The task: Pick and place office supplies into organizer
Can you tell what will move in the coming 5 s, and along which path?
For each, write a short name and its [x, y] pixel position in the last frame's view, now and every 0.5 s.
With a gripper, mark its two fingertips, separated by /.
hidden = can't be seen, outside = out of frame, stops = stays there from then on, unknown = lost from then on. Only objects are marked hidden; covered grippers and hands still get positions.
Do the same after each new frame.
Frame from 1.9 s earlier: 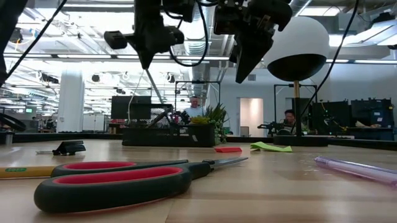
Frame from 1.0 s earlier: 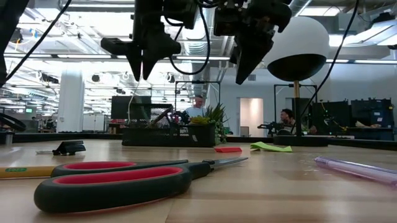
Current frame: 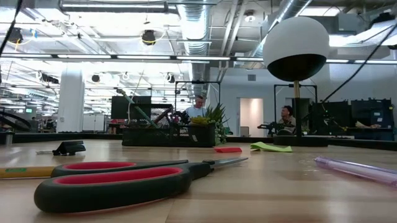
yellow pencil: [28, 172] [28, 172] [28, 172] [28, 172] [28, 172] [28, 172] [28, 172] [29, 173] [31, 173] [71, 161] [104, 152]
black and red scissors: [133, 181] [133, 181] [133, 181] [133, 181] [133, 181] [133, 181] [134, 181] [136, 183] [140, 185] stops
robot's left gripper: outside outside outside outside outside [11, 128]/[2, 124] outside outside outside [62, 178]/[61, 178] [151, 155]/[153, 156]
robot's right gripper: outside outside outside outside outside outside [374, 48]/[372, 49] [366, 53]/[364, 54] [368, 65]/[367, 66] stops

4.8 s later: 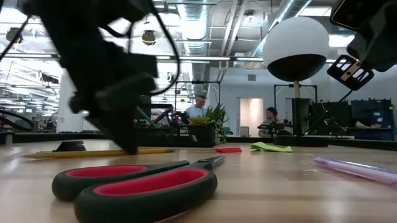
yellow pencil: [99, 153] [111, 151] [124, 150] [136, 148] [137, 148] [137, 148] [138, 148] [147, 151] [158, 154] [165, 155] [165, 155]
black binder clip: [65, 149] [65, 149] [65, 149] [65, 149] [62, 149] [58, 149] [55, 149] stops
robot's left gripper: [128, 160]/[130, 161] [166, 151]/[167, 151] [173, 132]/[173, 132] [180, 120]/[180, 120] [149, 17]/[149, 17] outside [128, 4]/[128, 4] outside outside [168, 33]/[174, 19] [176, 121]/[189, 114]
robot's right gripper: [368, 65]/[366, 66] [355, 62]/[354, 63] [312, 69]/[312, 70] [252, 75]/[252, 75] [195, 72]/[192, 78] [147, 130]/[146, 132] [153, 158]/[152, 160] [140, 153]/[140, 156] [168, 75]/[165, 82] outside/[227, 1] [262, 14]/[258, 19]

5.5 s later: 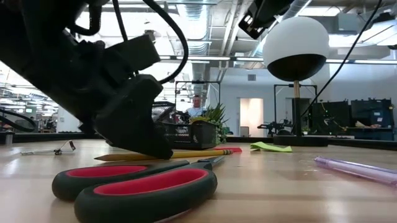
yellow pencil: [165, 155] [165, 155] [165, 155] [162, 155] [156, 155] [149, 155] [148, 140] [149, 129] [150, 118] [153, 111] [158, 109]
robot's left gripper: [162, 156]/[170, 160] [135, 185]/[144, 191] [128, 183]/[135, 189] [134, 187]/[135, 187] [136, 183]/[136, 183] [131, 157]/[131, 157] [133, 129]/[133, 129] [134, 128]/[134, 128] [141, 110]/[141, 110] [142, 109]/[142, 109] [148, 105]/[148, 105]
robot's right gripper: [259, 21]/[256, 26] [260, 21]/[256, 26] [260, 21]/[256, 26] [259, 20]/[255, 24] [240, 25]/[235, 30] [233, 81]/[229, 85] [207, 85]/[202, 87] [206, 84]/[193, 88] [200, 131]/[185, 130] [188, 118]/[180, 118] [189, 132]/[181, 130]

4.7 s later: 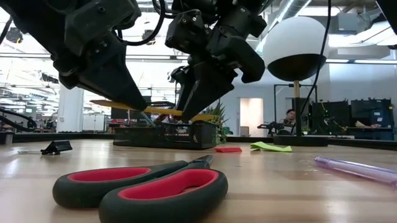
yellow pencil: [155, 110] [159, 108] [160, 110] [161, 112] [163, 113] [166, 104] [159, 24] hidden hidden hidden hidden
robot's left gripper: [143, 108]/[143, 108] [146, 106]/[147, 106] [147, 109]/[147, 109] [148, 111]/[149, 111] [158, 82]/[162, 82] outside outside outside outside outside outside
robot's right gripper: [187, 118]/[179, 118] [189, 127]/[181, 126] [190, 127]/[182, 126] [186, 126]/[184, 126] [184, 126]/[183, 126] [180, 112]/[180, 112] [154, 27]/[154, 27] outside outside outside outside

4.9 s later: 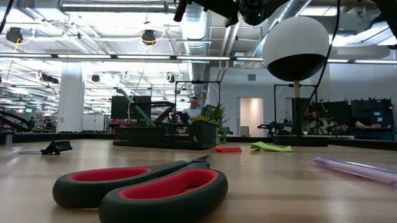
yellow pencil: hidden hidden [145, 3] [158, 31] [162, 65] [167, 86] [171, 96] [174, 102] stops
robot's left gripper: outside outside outside [166, 24]/[166, 23] [173, 65]/[173, 65] [171, 85]/[171, 85] [174, 101]/[182, 99] [172, 67]/[180, 63] outside outside outside
robot's right gripper: outside outside outside outside outside outside outside outside outside [350, 19]/[342, 27] outside

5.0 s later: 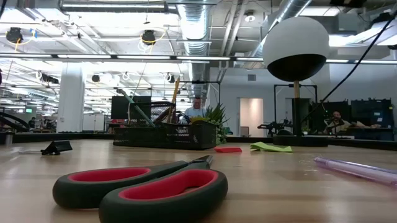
translucent purple pen: [360, 170] [360, 170] [360, 170] [360, 170] [356, 168] [350, 164] [339, 158] [328, 157] [323, 156] [318, 155] [315, 154]
robot's left gripper: outside outside [367, 49]/[364, 41] [367, 147]/[357, 147] [335, 188]/[326, 191] [309, 194]/[310, 194] [295, 181]/[296, 181] [286, 157]/[286, 157] [290, 140]/[290, 140] [292, 137]/[292, 137] [287, 139]/[293, 138]
robot's right gripper: outside outside outside outside outside outside outside outside [378, 128]/[373, 131] [351, 144]/[345, 144] [341, 149]/[335, 149]

